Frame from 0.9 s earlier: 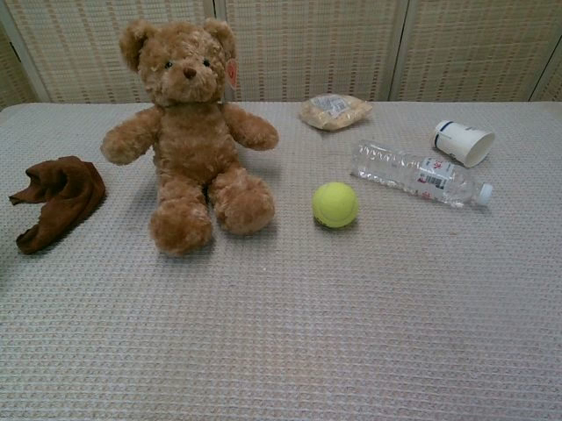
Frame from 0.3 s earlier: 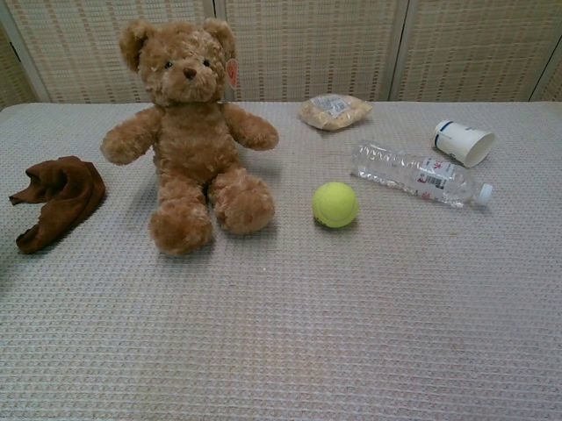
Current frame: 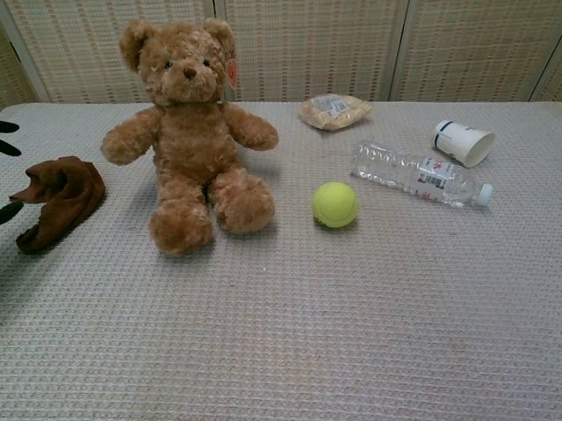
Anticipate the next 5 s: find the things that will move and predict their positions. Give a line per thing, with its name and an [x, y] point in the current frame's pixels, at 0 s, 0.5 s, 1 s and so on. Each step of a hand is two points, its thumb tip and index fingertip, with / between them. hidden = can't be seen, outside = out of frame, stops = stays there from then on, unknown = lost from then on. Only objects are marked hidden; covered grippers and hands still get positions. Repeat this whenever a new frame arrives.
left robot hand: [22, 203]/[19, 127] [77, 182]/[58, 115] [111, 168]/[90, 110] [122, 168]/[104, 113] [139, 165]/[120, 112] [149, 158]/[131, 112] [138, 144]/[125, 112] [142, 148]/[129, 118] [143, 157]/[130, 128] [142, 142]/[128, 102] [122, 132]/[107, 60]

